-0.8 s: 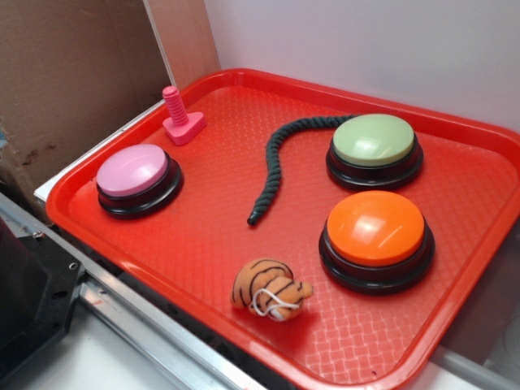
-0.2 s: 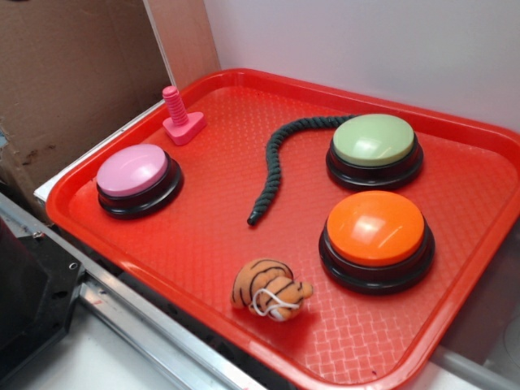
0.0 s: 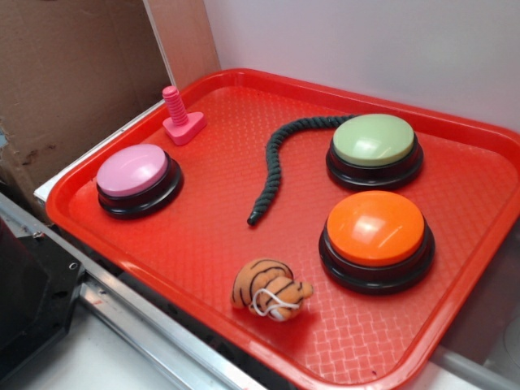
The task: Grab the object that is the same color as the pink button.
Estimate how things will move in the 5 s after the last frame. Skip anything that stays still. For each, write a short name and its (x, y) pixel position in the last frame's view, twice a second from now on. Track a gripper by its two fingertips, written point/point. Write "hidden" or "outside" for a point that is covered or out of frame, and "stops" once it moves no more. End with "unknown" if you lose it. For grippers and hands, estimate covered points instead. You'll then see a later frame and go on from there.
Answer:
robot's right gripper: outside outside (87, 14)/(129, 11) (125, 31)/(164, 34) (138, 62)/(173, 70) (144, 71)/(179, 80) (158, 89)/(191, 101) (162, 97)/(194, 109) (173, 114)/(203, 125) (184, 121)/(201, 127) (183, 124)/(199, 130)

